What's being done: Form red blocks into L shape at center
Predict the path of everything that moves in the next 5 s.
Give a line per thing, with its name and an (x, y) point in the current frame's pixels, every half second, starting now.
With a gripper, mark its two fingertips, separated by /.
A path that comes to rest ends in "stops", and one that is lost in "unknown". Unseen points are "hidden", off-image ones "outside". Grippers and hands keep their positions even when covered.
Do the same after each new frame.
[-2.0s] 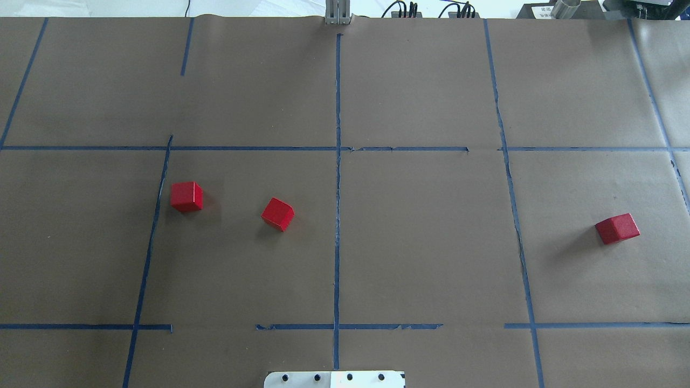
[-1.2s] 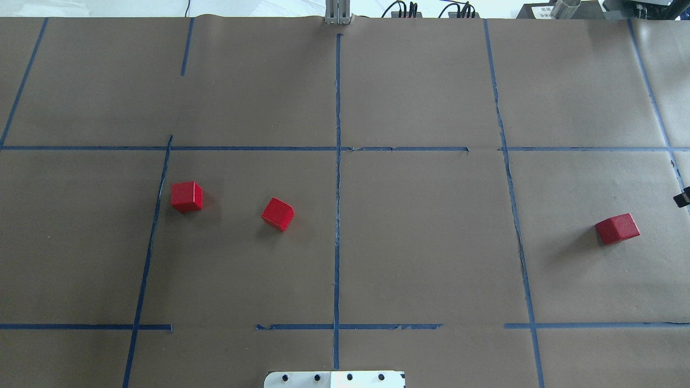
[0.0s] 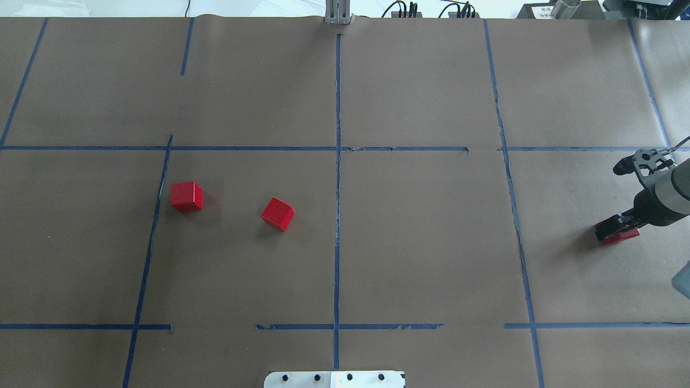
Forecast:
red block: (617, 228) (617, 228) (547, 214) (477, 199) (378, 202) (334, 222) (334, 233) stops
robot's right gripper: (598, 239)/(633, 227) (595, 242)/(624, 231) (584, 232)/(605, 225) (483, 204)/(507, 200) (371, 211)/(396, 211) (322, 231)/(345, 233) (322, 243)/(345, 244) (320, 248)/(346, 249) (309, 232)/(349, 234) (354, 154)/(399, 156) (504, 99)/(546, 92)

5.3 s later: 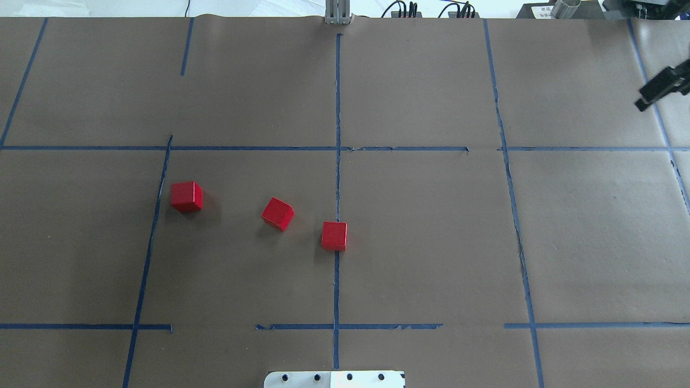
red block: (278, 213) (278, 213) (278, 213) (278, 213) (278, 213) (278, 213) (279, 214) (279, 216) (283, 208) (304, 193) (324, 197)
robot's left gripper: outside outside (100, 159)/(141, 167) (209, 189)/(250, 199) (240, 196)/(278, 208) (256, 207)/(293, 219) (266, 209)/(300, 220) (266, 212)/(295, 221) (275, 208)/(296, 213) (293, 191)/(316, 192) (316, 198)/(338, 198)
robot's right gripper: (620, 109)/(659, 94) outside outside stops

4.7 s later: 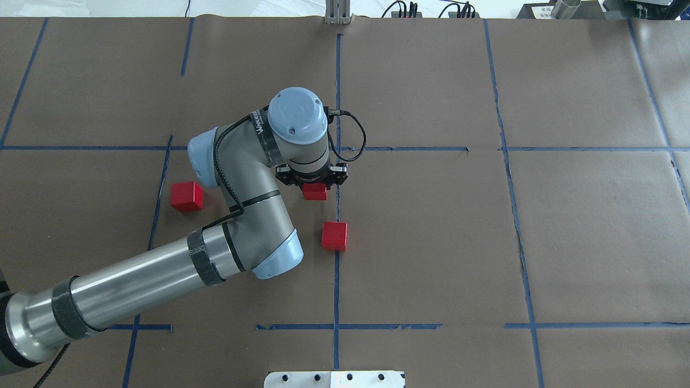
red block: (314, 186) (329, 203) (333, 212) (334, 214) stops
robot's left gripper: (304, 189)/(327, 189) (319, 205)/(342, 205) (323, 215)/(346, 215) (323, 217)/(346, 217) (324, 218)/(347, 219) (325, 219)/(348, 220) (325, 219)/(348, 220) (318, 214)/(357, 216) (299, 186)/(340, 189) (213, 159)/(257, 161) (158, 168)/(201, 168)

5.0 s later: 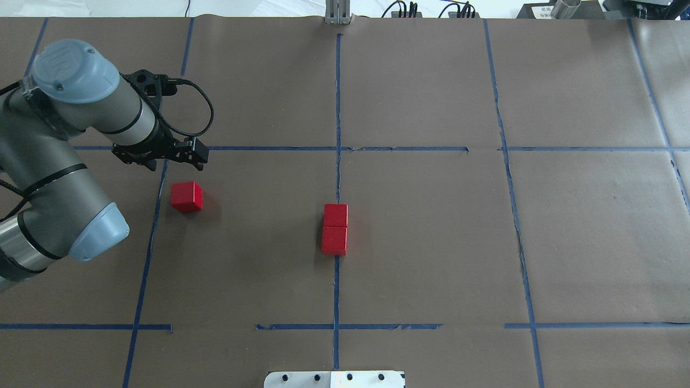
red block: (187, 196) (187, 196) (187, 196) (193, 193) (217, 180) (251, 178) (282, 212) (304, 217) (309, 217) stops
robot's left gripper: (158, 168)/(201, 168) (157, 180)/(198, 177) (167, 195)/(206, 192) (178, 201)/(209, 198) (208, 187)/(230, 177) (247, 186)/(258, 165) (280, 227)/(284, 204) (302, 232)/(305, 209) (308, 231)/(311, 208) stops

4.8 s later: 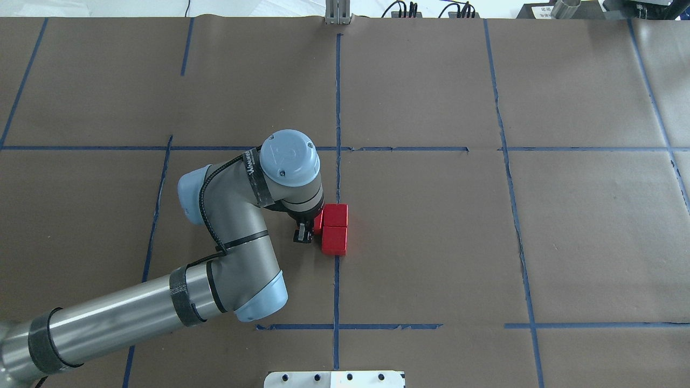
robot's left gripper: (309, 234)/(312, 211) (308, 232)/(312, 210) (307, 231)/(310, 208) (309, 230)/(312, 208) (309, 230)/(313, 207) (309, 230)/(313, 207) (307, 233)/(316, 196) (280, 218)/(298, 180) (198, 200)/(237, 172) (85, 160)/(135, 154) outside

